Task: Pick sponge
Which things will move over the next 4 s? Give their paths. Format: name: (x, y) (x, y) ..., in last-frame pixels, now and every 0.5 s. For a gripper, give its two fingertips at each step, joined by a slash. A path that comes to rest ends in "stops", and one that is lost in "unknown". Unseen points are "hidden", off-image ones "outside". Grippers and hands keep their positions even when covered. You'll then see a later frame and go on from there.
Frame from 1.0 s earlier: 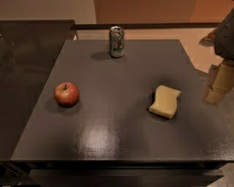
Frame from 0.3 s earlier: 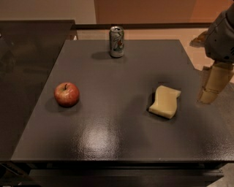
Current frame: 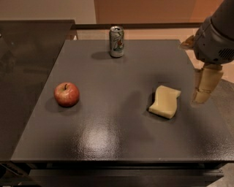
yellow sponge: (165, 102) (165, 102) (165, 102) (165, 102) (165, 102) (165, 101) (166, 99) (166, 97) (166, 91)
robot gripper: (179, 47)/(194, 105) (167, 55)/(192, 108) (157, 65)/(194, 115) (150, 76)/(193, 122) (148, 83)/(190, 123) (149, 87)/(185, 120) (152, 88)/(181, 114) (155, 89)/(177, 108) (156, 82)/(175, 100)

